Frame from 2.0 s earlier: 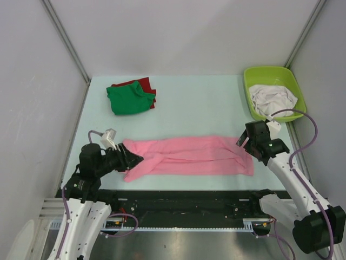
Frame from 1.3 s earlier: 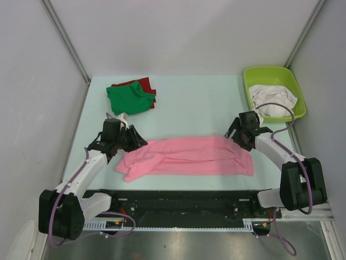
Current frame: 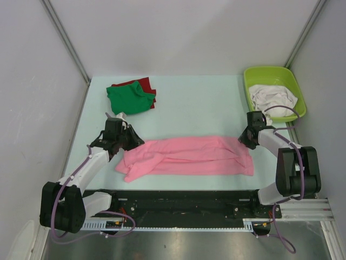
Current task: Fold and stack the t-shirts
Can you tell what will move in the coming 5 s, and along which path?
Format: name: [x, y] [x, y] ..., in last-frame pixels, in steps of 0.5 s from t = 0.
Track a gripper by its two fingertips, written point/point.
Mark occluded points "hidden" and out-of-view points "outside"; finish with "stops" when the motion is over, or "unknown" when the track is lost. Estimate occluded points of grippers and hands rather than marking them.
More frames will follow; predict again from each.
robot's left gripper: [141, 143]/[143, 142] [141, 143]/[143, 142] [140, 143]/[143, 142] [140, 143]/[142, 142] [139, 144]/[142, 142] [139, 145]/[143, 143] [124, 146]/[129, 141] [123, 150]/[127, 145] [121, 143]/[124, 139] [122, 143]/[126, 137] [126, 141]/[126, 141]
robot's right gripper: [242, 141]/[247, 145] [243, 143]/[243, 143] [247, 135]/[247, 135] [246, 133]/[246, 133] [239, 120]/[252, 132] [222, 113]/[238, 121] [180, 142]/[196, 137] [170, 139]/[186, 133] [172, 141]/[188, 135] stops

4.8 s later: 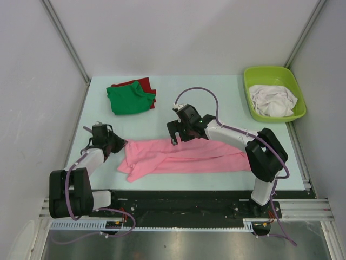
robot's left gripper: [125, 143]/[126, 142] [125, 135]/[125, 135] [126, 131]/[126, 131] [123, 133]/[128, 119] [114, 135]/[122, 122] [117, 144]/[126, 132] [119, 147]/[129, 136] [120, 149]/[130, 138] [121, 150]/[130, 139] stops
robot's right gripper: [173, 142]/[189, 136] [175, 142]/[191, 137] [186, 143]/[202, 139] [180, 148]/[196, 142] [155, 154]/[168, 145] [139, 152]/[150, 143] [141, 153]/[151, 146] [149, 151]/[149, 150] [149, 156]/[149, 156] [165, 184]/[172, 174] [157, 137]/[173, 129]

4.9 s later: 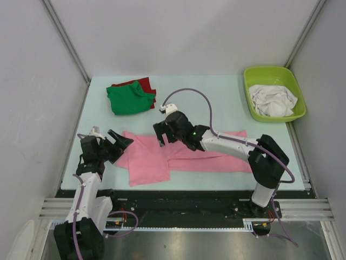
pink t-shirt: [182, 154] [182, 154] [182, 154] [182, 154] [182, 153] [183, 149] [183, 148] [183, 148] [183, 148] [187, 144] [199, 129]
robot's left gripper: [123, 151]/[132, 140] [119, 145]/[127, 134] [122, 136]/[126, 129] [127, 133]/[128, 130] [128, 131]/[128, 131] [122, 134]/[127, 123] [111, 131]/[118, 118] [115, 140]/[124, 129] [120, 144]/[128, 133] stops
robot's right gripper: [158, 139]/[174, 131] [156, 136]/[172, 130] [167, 135]/[182, 130] [171, 137]/[178, 134] [175, 132]/[175, 132] [173, 122]/[189, 119] [143, 121]/[156, 112] [145, 132]/[155, 122] [146, 139]/[152, 129] [150, 136]/[150, 136] [185, 103]/[185, 103]

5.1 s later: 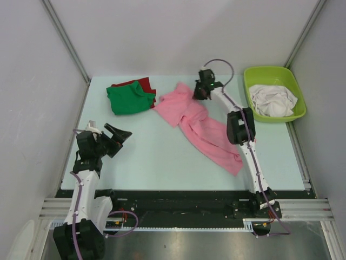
pink t-shirt: [201, 126] [212, 121] [214, 120] [214, 120] [214, 120] [215, 121] [216, 122] [211, 130] [205, 135] stops
robot's left gripper: [122, 145]/[130, 133] [125, 141]/[132, 130] [152, 141]/[158, 135] [185, 154]/[195, 150] [202, 159]/[216, 158] [214, 163]/[227, 161] [225, 168]/[225, 168] [202, 178]/[202, 178] [180, 179]/[180, 179] [176, 175]/[176, 175] [178, 176]/[178, 176]
robot's right gripper: [195, 98]/[195, 98] [209, 81]/[220, 90] [209, 61]/[226, 67] [237, 75]/[257, 82] [242, 103]/[263, 110] [244, 115]/[264, 122] [243, 120]/[264, 127] [232, 138]/[251, 145] [221, 159]/[238, 167] [215, 173]/[229, 184] [211, 178]/[219, 187]

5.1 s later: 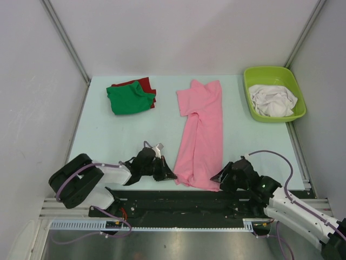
pink t-shirt: [202, 135] [202, 133] [201, 128] [201, 122] [201, 120] stops
robot's left gripper: [176, 177]/[176, 177] [176, 177]/[176, 177] [181, 170]/[181, 170] [184, 148]/[184, 148] [185, 139]/[185, 139] [183, 128]/[190, 122] [174, 124]/[185, 116] [172, 149]/[184, 144] [178, 147]/[189, 142] [185, 148]/[185, 148] [185, 148]/[185, 148]
robot's right gripper: [211, 180]/[218, 186] [213, 184]/[213, 184] [215, 168]/[215, 168] [226, 147]/[226, 147] [221, 138]/[221, 138] [216, 121]/[223, 132] [215, 109]/[227, 120] [216, 140]/[232, 149] [217, 147]/[232, 155] [216, 145]/[229, 155] [218, 152]/[219, 153]

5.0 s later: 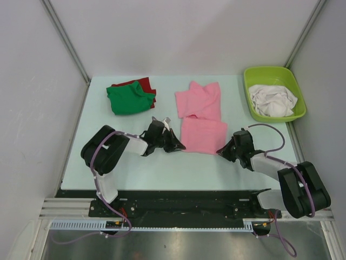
pink t-shirt: [201, 118] [194, 130] [191, 128] [191, 122] [191, 119] stops
robot's left gripper: [185, 148]/[185, 148] [180, 164]/[180, 164] [181, 159]/[181, 159] [178, 128]/[178, 128] [177, 110]/[177, 110] [166, 110]/[176, 101] [159, 120]/[171, 112] [146, 142]/[159, 134] [134, 143]/[148, 135] [132, 144]/[147, 136] [135, 142]/[150, 135]
robot's right gripper: [218, 152]/[218, 152] [215, 161]/[215, 161] [213, 155]/[213, 155] [212, 123]/[213, 123] [208, 105]/[208, 105] [201, 96]/[209, 104] [199, 85]/[214, 90] [174, 134]/[186, 118] [194, 152]/[199, 135] [193, 140]/[197, 127] [197, 130]/[197, 130]

